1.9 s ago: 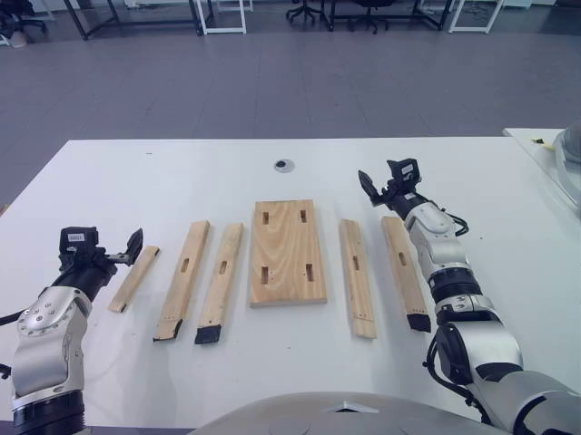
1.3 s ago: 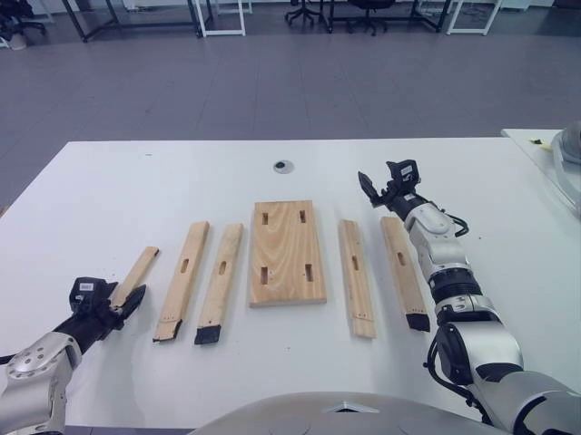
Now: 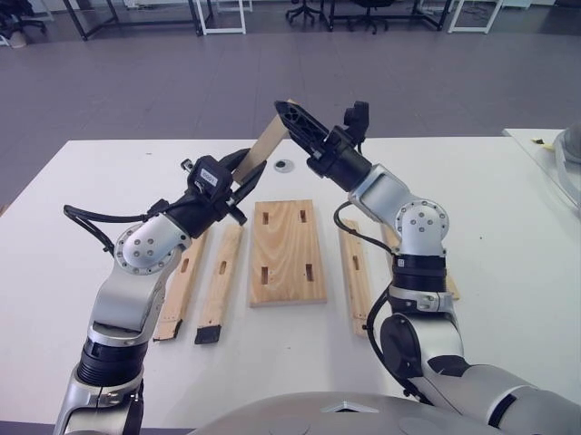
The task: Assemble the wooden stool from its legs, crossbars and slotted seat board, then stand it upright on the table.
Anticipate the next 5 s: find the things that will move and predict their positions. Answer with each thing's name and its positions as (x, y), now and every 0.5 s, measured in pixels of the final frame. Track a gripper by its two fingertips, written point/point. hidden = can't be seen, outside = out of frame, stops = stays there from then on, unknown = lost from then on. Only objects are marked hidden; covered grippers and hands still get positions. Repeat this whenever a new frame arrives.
short wooden crossbar: (265, 142) (267, 143) (345, 187) (377, 229) (377, 237) (374, 240) (376, 239) (377, 239) (377, 239) (368, 195) (313, 156)
plain wooden leg: (358, 278) (358, 278) (358, 278) (358, 278) (363, 277) (370, 272) (371, 270) (371, 270) (373, 270) (358, 223) (280, 169)
left gripper: (251, 149)/(267, 160) (251, 150)/(267, 162) (218, 171)/(247, 188) (178, 183)/(214, 197) (169, 187)/(206, 200) (170, 189)/(205, 202) (172, 192)/(207, 206) (175, 194)/(210, 208) (177, 196)/(212, 208) (190, 183)/(224, 192) (243, 156)/(255, 150)
right gripper: (275, 101)/(286, 102) (276, 110)/(287, 111) (353, 161)/(365, 163) (385, 204)/(397, 207) (382, 211)/(395, 213) (373, 220)/(387, 221) (371, 245)/(383, 241) (364, 265)/(379, 255) (360, 280)/(379, 264) (352, 233)/(372, 222) (291, 198)/(310, 178)

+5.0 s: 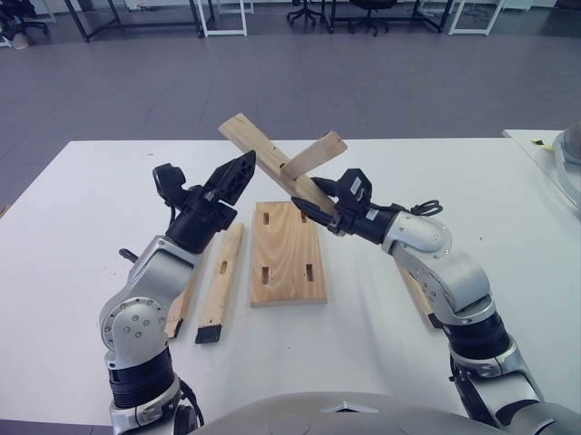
short wooden crossbar: (313, 156) (288, 179) (263, 202) (243, 221) (242, 223) (242, 226) (247, 228) (253, 226) (258, 228) (263, 229) (288, 241)
plain wooden leg: (280, 169) (252, 193) (224, 218) (201, 238) (198, 240) (197, 243) (202, 242) (208, 236) (213, 231) (218, 227) (241, 234)
slotted wooden seat board: (287, 253) (287, 253) (287, 253) (287, 253) (287, 253) (287, 253) (287, 253) (284, 252) (277, 249) (270, 246) (289, 249)
left gripper: (243, 156)/(255, 150) (217, 177)/(229, 170) (191, 199)/(202, 191) (169, 216)/(180, 207) (167, 219)/(178, 210) (167, 221)/(178, 213) (172, 218)/(185, 210) (180, 209)/(195, 201) (186, 203)/(205, 197) (192, 197)/(216, 192) (219, 208)/(242, 204)
right gripper: (291, 198)/(310, 178) (297, 218)/(314, 193) (303, 238)/(318, 209) (308, 255)/(321, 221) (307, 255)/(321, 223) (305, 255)/(321, 225) (304, 256)/(320, 227) (305, 262)/(319, 231) (306, 275)/(316, 242) (306, 288)/(312, 253) (324, 278)/(333, 245)

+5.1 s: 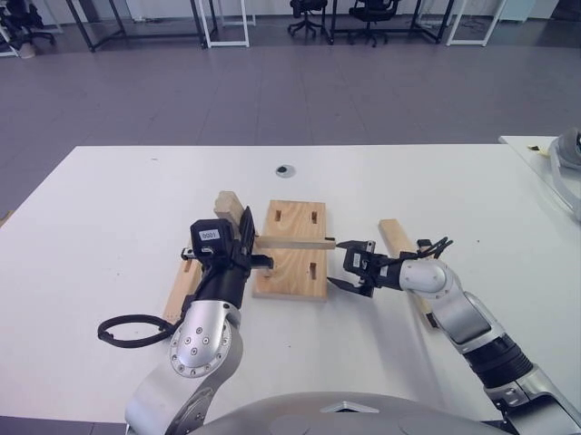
short wooden crossbar: (293, 243) (296, 236) (288, 232) (269, 221) (270, 221) (271, 221) (293, 219) stops
plain wooden leg: (246, 235) (251, 226) (241, 224) (224, 213) (225, 217) (226, 217) (247, 221) stops
slotted wooden seat board: (293, 249) (294, 244) (289, 241) (270, 232) (274, 233) (275, 233) (286, 233) stops
left gripper: (224, 209)/(248, 206) (231, 200)/(253, 197) (222, 198)/(245, 194) (200, 185)/(228, 180) (184, 179)/(234, 170) (202, 163)/(258, 159) (180, 116)/(238, 116) (183, 215)/(233, 216) (184, 271)/(225, 272) (182, 262)/(212, 262) (181, 261)/(206, 264)
right gripper: (327, 277)/(336, 245) (326, 275)/(336, 243) (322, 274)/(332, 243) (314, 274)/(324, 242) (342, 257)/(354, 228) (345, 240)/(358, 212) (347, 227)/(361, 199) (347, 230)/(361, 203) (350, 223)/(366, 199) (357, 202)/(377, 184) (360, 189)/(382, 175)

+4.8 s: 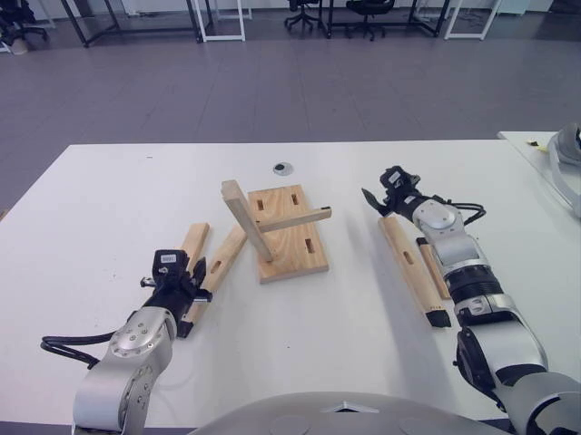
wooden leg with black tape: (212, 279) (209, 278) (208, 277) (210, 278) (191, 87) (236, 70) (253, 80) (343, 139) (360, 187) (355, 204) (356, 204)
left gripper: (181, 256)/(204, 256) (182, 267)/(210, 276) (192, 281)/(220, 292) (195, 285)/(217, 295) (164, 102)/(198, 123) (207, 84)/(238, 109) (223, 92)/(252, 118) (194, 70)/(238, 104) (200, 99)/(243, 129) (209, 115)/(249, 142) (212, 114)/(252, 141)
right gripper: (361, 188)/(384, 174) (359, 190)/(379, 176) (355, 197)/(375, 181) (351, 199)/(370, 184) (299, 33)/(319, 31) (292, 0)/(312, 0) (298, 0)/(317, 0) (376, 82)/(391, 86) (386, 138)/(399, 142) (381, 156)/(393, 160) (382, 155)/(395, 160)

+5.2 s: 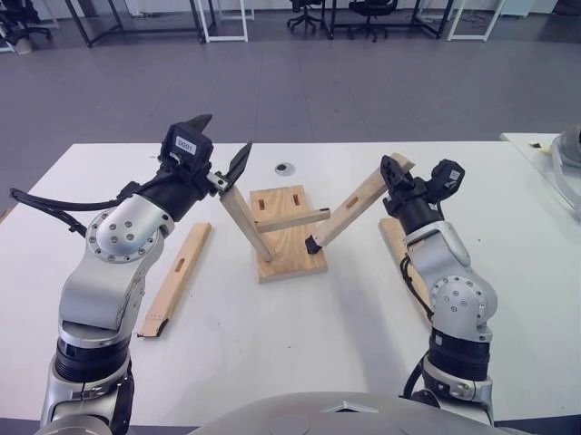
short wooden crossbar: (292, 220) (303, 216) (313, 211) (322, 208) (322, 208) (322, 209) (310, 211) (300, 213) (293, 216) stops
plain wooden leg: (245, 222) (258, 220) (271, 218) (282, 217) (283, 217) (282, 217) (271, 217) (256, 214) (246, 211) (247, 210) (241, 208)
wooden leg with black tape: (359, 204) (359, 200) (360, 196) (360, 192) (360, 189) (358, 189) (349, 192) (344, 198) (341, 205) (341, 204) (336, 206)
slotted wooden seat board: (286, 233) (291, 231) (296, 228) (300, 227) (300, 227) (298, 227) (293, 227) (290, 227) (290, 226) stops
left gripper: (212, 114)/(252, 141) (222, 121)/(260, 147) (231, 128)/(267, 152) (239, 134)/(274, 158) (246, 140)/(281, 164) (230, 102)/(269, 132) (238, 107)/(279, 134) (212, 75)/(259, 102) (185, 48)/(236, 74) (185, 81)/(230, 95) (161, 86)/(206, 102)
right gripper: (384, 155)/(397, 160) (378, 153)/(394, 160) (373, 152)/(392, 159) (365, 155)/(387, 162) (348, 179)/(369, 179) (342, 183)/(368, 175) (334, 192)/(361, 181) (355, 184)/(379, 168) (368, 162)/(388, 144) (334, 111)/(354, 104) (361, 99)/(381, 98)

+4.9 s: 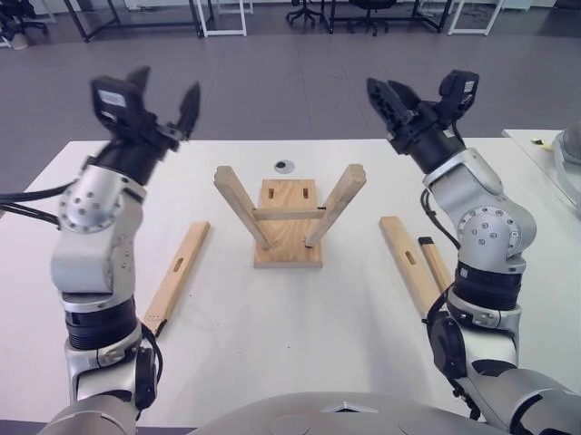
short wooden crossbar: (290, 214) (290, 214) (281, 212) (266, 210) (251, 208) (247, 202) (255, 191) (284, 174) (291, 175) (296, 176) (296, 176)
plain wooden leg: (241, 208) (241, 208) (245, 214) (250, 226) (255, 237) (241, 231) (225, 209) (248, 175) (254, 172) (260, 170) (260, 170)
wooden leg with black tape: (336, 206) (336, 206) (315, 201) (281, 193) (246, 185) (246, 175) (272, 165) (319, 161) (327, 165) (333, 169) (333, 169)
slotted wooden seat board: (288, 223) (288, 223) (290, 227) (294, 234) (297, 241) (296, 246) (295, 250) (303, 250) stops
left gripper: (150, 66)/(199, 82) (205, 167)/(236, 183) (226, 214)/(250, 231) (225, 225)/(248, 244) (223, 236)/(246, 258) (220, 241)/(239, 266) (222, 240)/(238, 268) (253, 237)/(271, 259) (237, 217)/(261, 235) (223, 201)/(254, 217) (223, 206)/(255, 220)
right gripper: (368, 78)/(388, 81) (335, 183)/(356, 168) (328, 227)/(345, 205) (338, 228)/(349, 207) (348, 230)/(353, 210) (346, 228)/(349, 208) (338, 229)/(341, 208) (341, 253)/(337, 231) (379, 251)/(381, 236) (410, 251)/(420, 241) (418, 256)/(438, 248)

